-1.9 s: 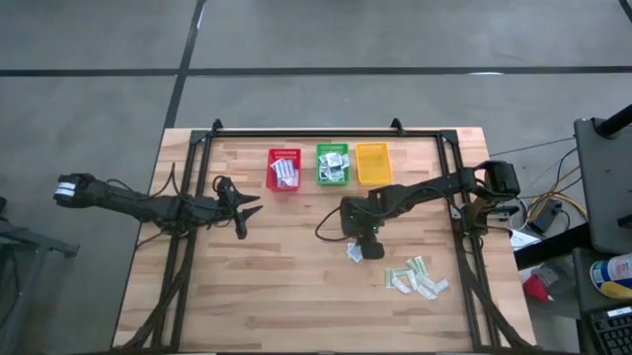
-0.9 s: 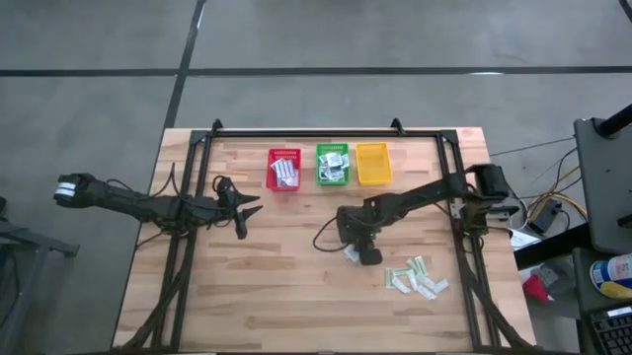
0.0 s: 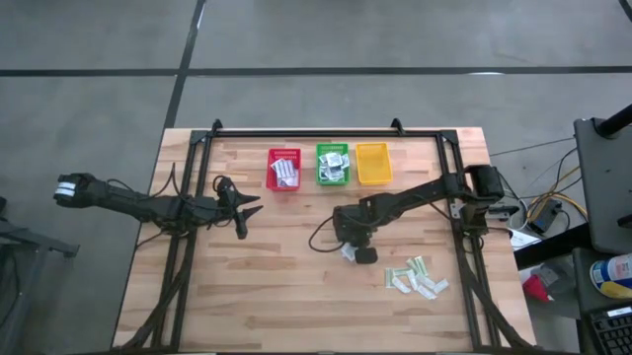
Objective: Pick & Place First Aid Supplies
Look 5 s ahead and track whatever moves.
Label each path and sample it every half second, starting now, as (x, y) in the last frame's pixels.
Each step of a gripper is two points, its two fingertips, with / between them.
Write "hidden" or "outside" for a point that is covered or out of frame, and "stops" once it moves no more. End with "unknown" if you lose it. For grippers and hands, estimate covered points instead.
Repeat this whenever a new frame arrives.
robot's right gripper: (351, 245)/(351, 245) (353, 256)/(352, 252) (356, 259)/(353, 253) (355, 261)/(352, 255) (354, 264)/(351, 258) (354, 260)/(353, 257) (350, 259)/(350, 257) (358, 268)/(358, 260) (348, 260)/(353, 255) (354, 257)/(360, 253) (356, 257)/(362, 253)

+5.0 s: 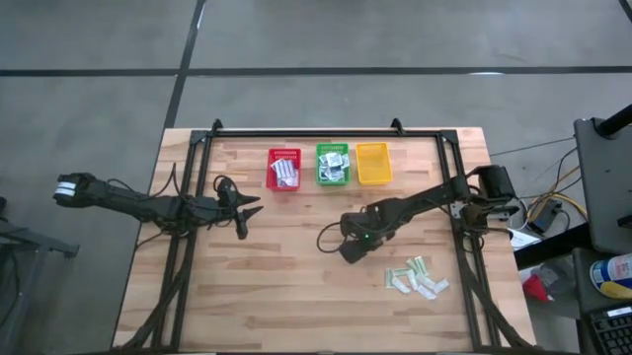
square white wipe packet: hidden hidden hidden hidden (334, 206) (334, 191) (334, 175) (334, 163) stops
robot's right gripper: (356, 257)/(362, 253) (358, 258)/(362, 256) (361, 255)/(361, 255) (360, 246)/(360, 246) (335, 192)/(335, 192) (334, 146)/(334, 146) (338, 145)/(338, 145) (340, 152)/(340, 152) (343, 158)/(343, 158) (339, 163)/(340, 161) (335, 151)/(337, 146)

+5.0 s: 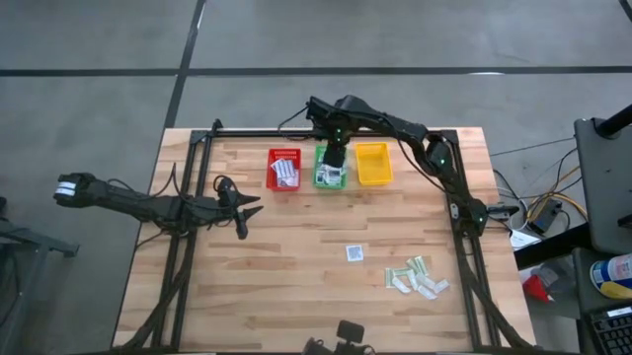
square white wipe packet: (354, 252) (354, 252) (354, 252) (354, 252) (354, 253) (353, 253) (348, 252) (341, 250) (335, 248) (327, 239) (325, 191)
robot's right gripper: (335, 151)/(337, 146) (346, 193)/(345, 188) (359, 229)/(358, 225) (360, 248)/(359, 244) (360, 255)/(357, 246) (359, 254)/(356, 245) (358, 249)/(357, 245) (355, 246)/(355, 246) (339, 238)/(339, 238) (338, 237)/(338, 237) (322, 174)/(322, 174)

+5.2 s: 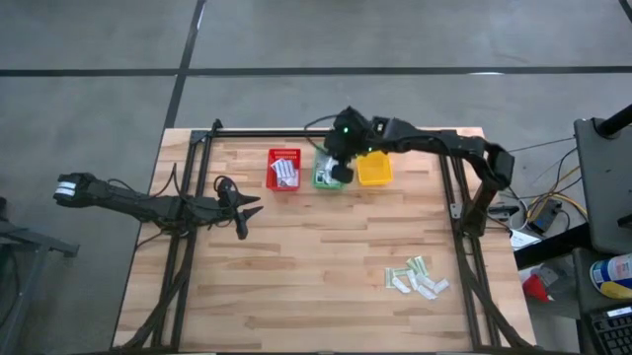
robot's right gripper: (326, 156)/(326, 156) (330, 157)/(330, 157) (333, 162)/(333, 162) (330, 162)/(331, 155) (347, 168)/(348, 160) (375, 213)/(375, 206) (383, 247)/(382, 240) (392, 263)/(392, 256) (390, 271)/(389, 265) (389, 275)/(388, 269) (389, 277)/(388, 270)

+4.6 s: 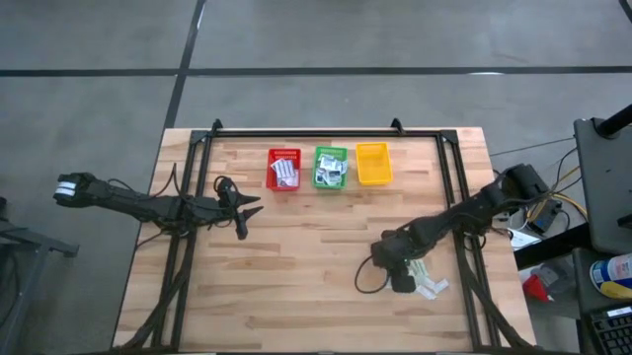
green and white wrapped bandage: (389, 278) (389, 278) (389, 276) hidden hidden hidden hidden (372, 250) hidden hidden hidden
robot's right gripper: (389, 276)/(387, 270) (389, 275)/(388, 269) (387, 271)/(387, 266) (372, 247)/(372, 242) (373, 247)/(373, 240) (373, 246)/(374, 236) (375, 247)/(376, 237) (376, 249)/(378, 238) (371, 250)/(372, 240) (373, 247)/(374, 242) (376, 243)/(376, 243)

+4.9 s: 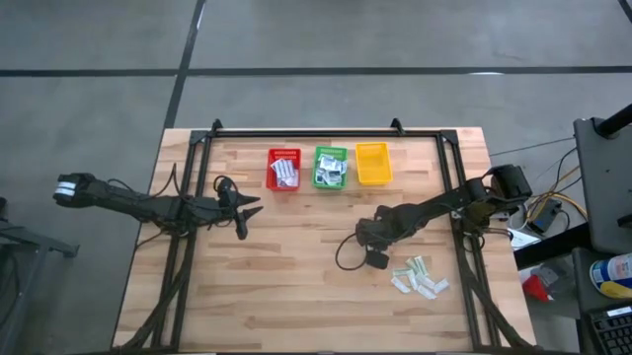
green and white wrapped bandage: hidden hidden (369, 195) (372, 159) hidden hidden hidden (366, 167) stops
robot's right gripper: (374, 244)/(374, 244) (374, 228)/(374, 228) (373, 193)/(373, 193) (378, 154)/(378, 154) (378, 164)/(378, 164) (371, 162)/(371, 162) (365, 158)/(368, 153) (374, 158)/(376, 153) (375, 169)/(377, 166) (386, 207)/(386, 205) (405, 245)/(405, 243)

